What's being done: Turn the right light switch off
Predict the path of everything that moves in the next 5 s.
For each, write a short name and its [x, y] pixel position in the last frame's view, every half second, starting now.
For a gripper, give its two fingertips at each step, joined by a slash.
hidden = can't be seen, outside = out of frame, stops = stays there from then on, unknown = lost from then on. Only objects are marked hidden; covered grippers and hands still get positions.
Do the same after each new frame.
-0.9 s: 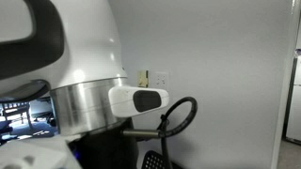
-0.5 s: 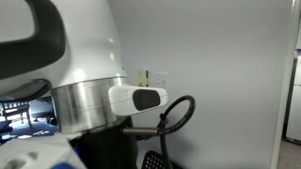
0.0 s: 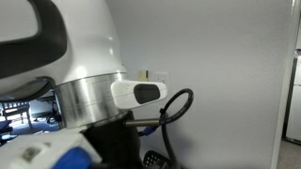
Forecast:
gripper: outside [172, 154]/[136, 164] [165, 125]/[136, 142] [158, 113]/[133, 130] [137, 78]/[121, 93] [136, 79]/[126, 91] [142, 78]/[136, 88] [147, 86]/[140, 96] [152, 85]/[146, 96] [159, 83]/[154, 95] [163, 79]/[159, 90]

